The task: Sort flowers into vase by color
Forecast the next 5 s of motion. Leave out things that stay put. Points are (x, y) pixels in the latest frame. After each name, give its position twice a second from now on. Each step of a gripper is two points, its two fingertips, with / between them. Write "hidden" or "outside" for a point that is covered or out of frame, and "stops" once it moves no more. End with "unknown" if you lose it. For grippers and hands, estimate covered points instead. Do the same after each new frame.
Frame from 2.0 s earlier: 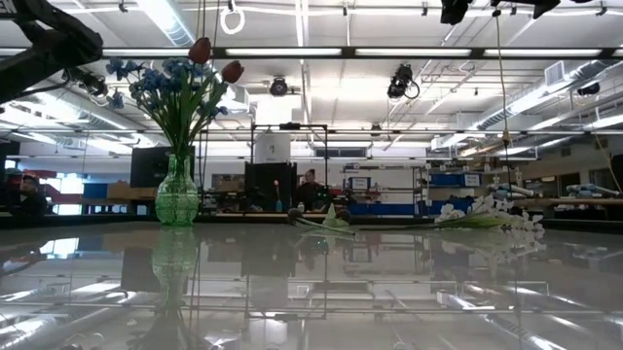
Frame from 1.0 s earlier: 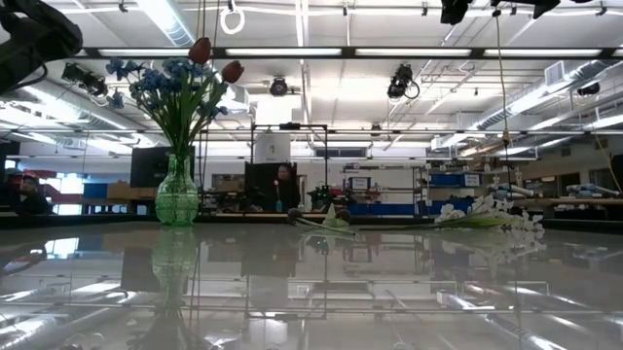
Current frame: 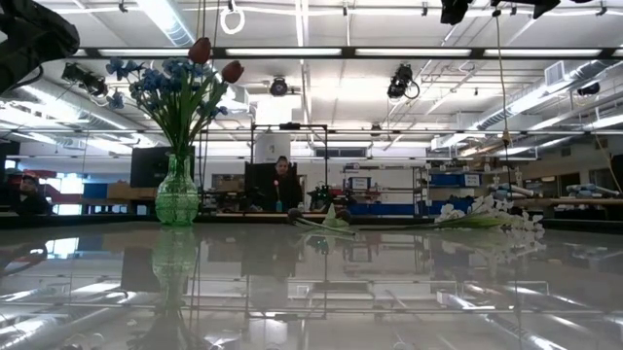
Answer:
robot's left gripper: outside outside outside outside outside (310, 37)/(324, 13) (311, 159)/(330, 147) (318, 192)/(329, 186) (298, 212)/(310, 207) (298, 227)/(312, 220) (304, 226)/(306, 226)

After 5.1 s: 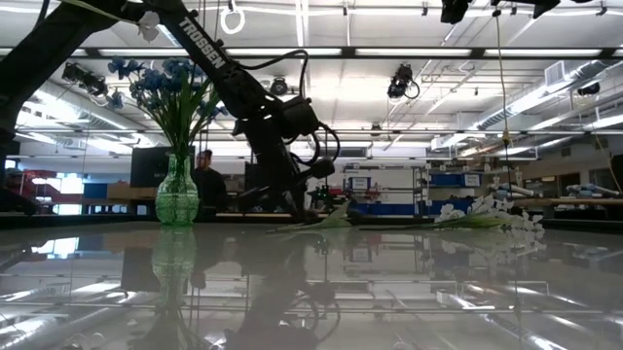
white flower with long stem: (128, 19) (128, 19) (128, 19) (128, 19) (128, 19) (128, 19) (128, 19) (128, 19) (133, 19) (141, 18) (141, 18)
dark red tulip: (319, 218) (334, 113) (290, 34) hidden hidden hidden hidden hidden hidden hidden hidden
robot's left gripper: (306, 225)/(307, 225) (330, 161)/(331, 161) outside outside outside outside outside outside outside outside outside

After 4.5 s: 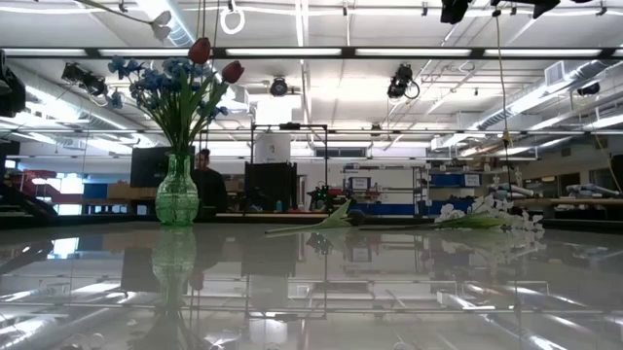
bunch of small white flowers: (474, 218) (474, 218) (474, 218) (474, 218) (474, 218) (474, 218) (474, 218) (474, 218) (474, 218) (474, 218) (456, 195)
robot's left gripper: outside outside outside outside (250, 33)/(246, 11) (280, 105)/(285, 92) (316, 137)/(326, 125) (305, 144)/(317, 132) (302, 146)/(313, 137) (293, 153)/(301, 147) (287, 157)/(295, 152)
robot's right gripper: outside outside outside outside outside outside outside (419, 81)/(420, 83) (448, 175)/(459, 180) (435, 216)/(459, 227) (455, 226)/(461, 228)

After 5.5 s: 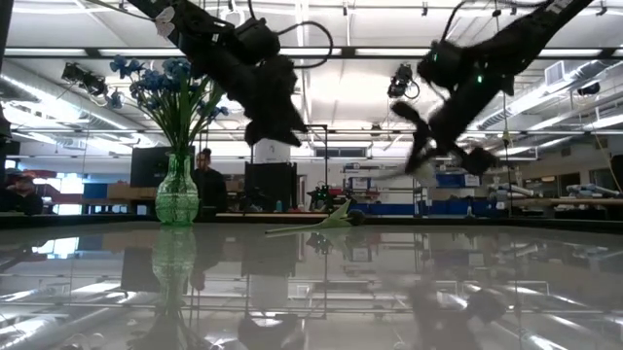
bunch of small white flowers: (434, 166) (357, 62) (352, 39) (339, 35) (340, 33) (308, 27) (264, 33) (250, 30) (247, 23) hidden hidden
robot's left gripper: (299, 145)/(305, 133) (332, 98)/(336, 79) (344, 74)/(347, 56) (348, 67)/(350, 57) (351, 56)/(352, 53) (324, 24)/(324, 23) outside outside outside outside outside
robot's right gripper: (409, 171)/(410, 172) (367, 80)/(368, 81) (359, 50)/(359, 51) (346, 22)/(346, 23) (346, 31)/(346, 32) (384, 8)/(387, 24) (438, 2)/(441, 17) outside outside outside outside

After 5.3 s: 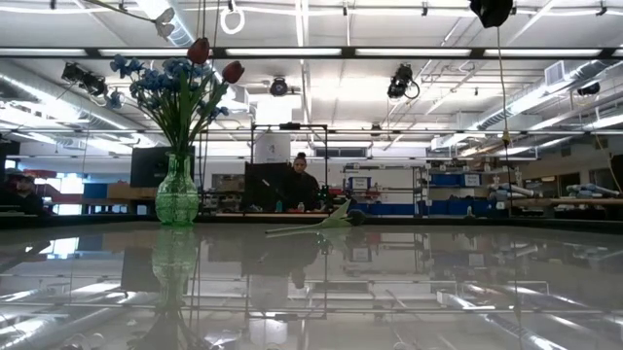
white flower with long stem: (144, 17) (144, 17) (144, 17) (144, 17) (157, 12) (172, 5) (167, 7) (156, 11) (146, 15) (147, 15) (162, 8)

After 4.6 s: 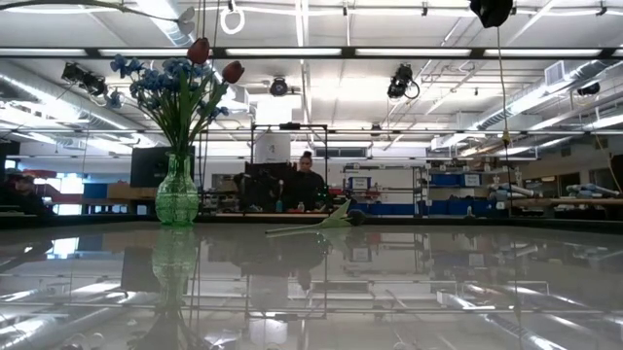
white flower with long stem: (147, 15) (162, 8) (162, 8) (162, 8) (162, 8) (162, 8) (139, 15) (119, 24) (122, 17) (130, 17) (144, 18)

